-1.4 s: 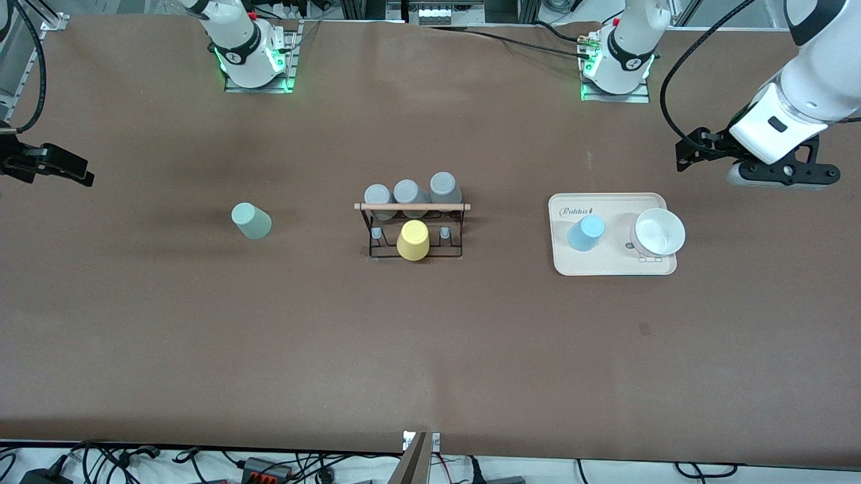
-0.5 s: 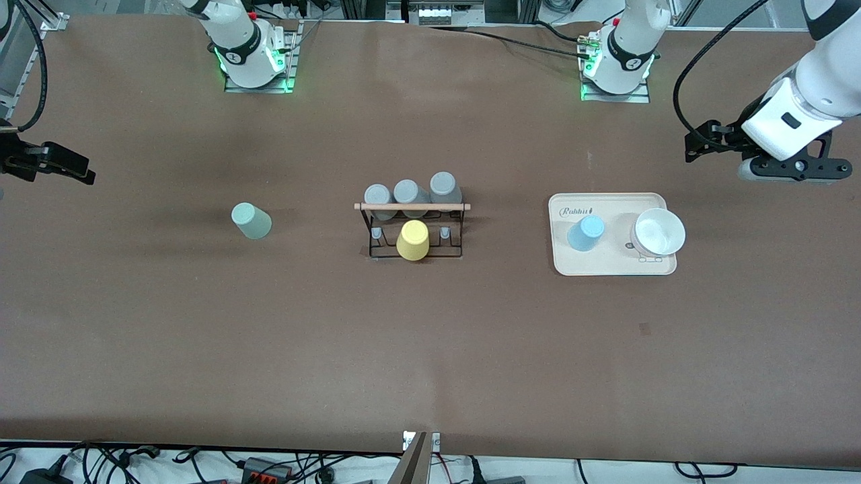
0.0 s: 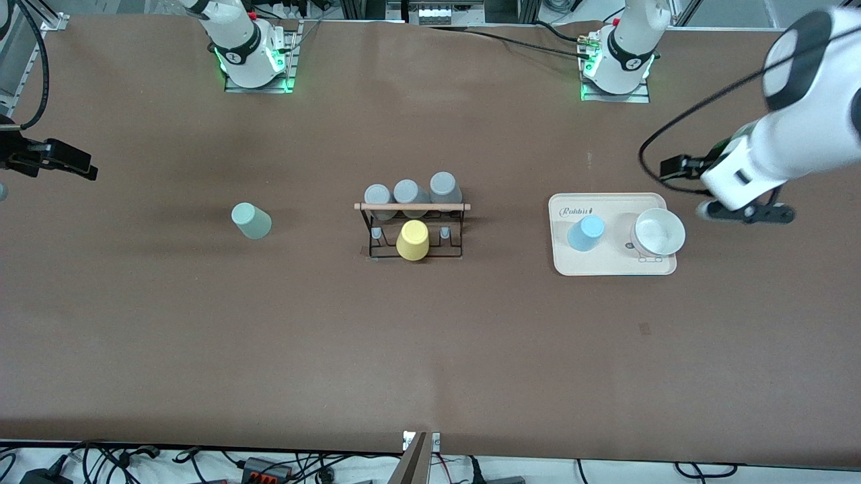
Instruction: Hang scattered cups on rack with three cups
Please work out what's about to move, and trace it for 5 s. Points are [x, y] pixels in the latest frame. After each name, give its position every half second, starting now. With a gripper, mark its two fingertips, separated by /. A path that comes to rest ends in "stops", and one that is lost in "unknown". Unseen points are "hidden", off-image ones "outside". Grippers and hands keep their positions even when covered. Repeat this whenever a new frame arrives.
light blue cup: [585, 233] [585, 233] [585, 233] [585, 233] [585, 233] [584, 234] [576, 232] [563, 230] [496, 228] [459, 236] [453, 239]
robot's left gripper: [664, 178]/[712, 181] [603, 226]/[644, 233] [590, 224]/[627, 230] [584, 223]/[620, 230] [572, 226]/[608, 233] [572, 228]/[607, 236] [576, 227]/[601, 233] [568, 220]/[595, 228] [484, 210]/[515, 215] [444, 225]/[474, 227] [441, 224]/[470, 226]
robot's right gripper: [39, 172]/[93, 175] [45, 164]/[97, 167] [51, 159]/[103, 162] [51, 159]/[103, 162] [53, 160]/[105, 163] [55, 160]/[107, 162] [56, 159]/[108, 161] [56, 156]/[107, 159] [58, 165]/[109, 168] [100, 200]/[145, 202] [170, 220]/[210, 217]

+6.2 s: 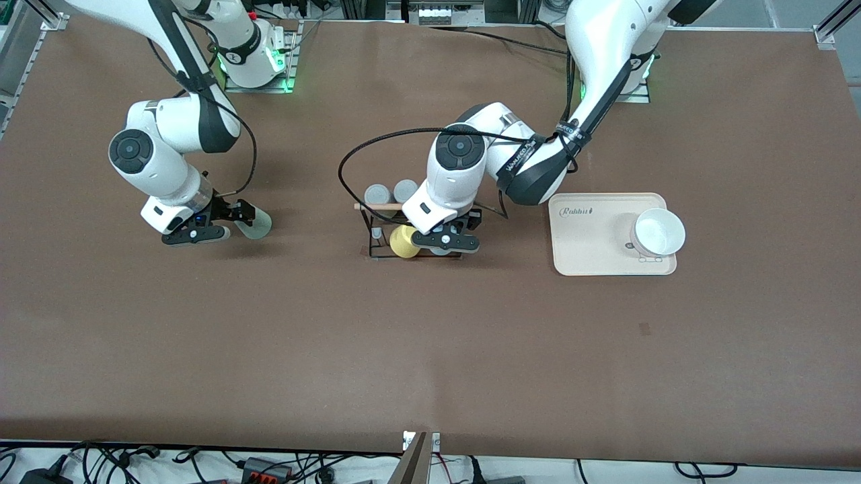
mint green cup: [252, 221] [252, 221] [252, 221] [251, 223] [246, 226] [259, 228] [304, 230] [349, 233] [374, 237] stops
robot's left gripper: [429, 227]/[456, 230] [434, 231]/[462, 233] [437, 228]/[463, 230] [433, 226]/[460, 228] [427, 228]/[465, 231] [433, 221]/[474, 224] [489, 199]/[537, 201] [657, 194]/[712, 201] [675, 196]/[727, 202] [695, 193]/[749, 195] [690, 195]/[745, 199]
robot's right gripper: [212, 228]/[248, 223] [226, 225]/[261, 221] [230, 219]/[265, 216] [233, 216]/[264, 214] [235, 220]/[259, 218] [205, 217]/[234, 215] [251, 212]/[282, 215] [338, 217]/[367, 224] [358, 222]/[386, 228] stops

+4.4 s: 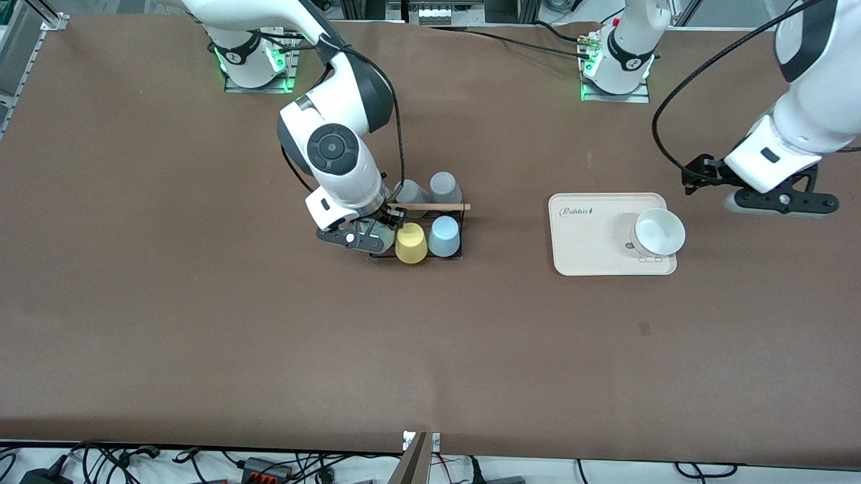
robot's right gripper: [364, 220]/[391, 226] [362, 222]/[388, 228] [364, 225]/[390, 231] [358, 223]/[395, 231] [346, 216]/[386, 225] [264, 215]/[308, 225] [120, 210]/[169, 215] [32, 189]/[85, 194] [38, 176]/[91, 180] stops

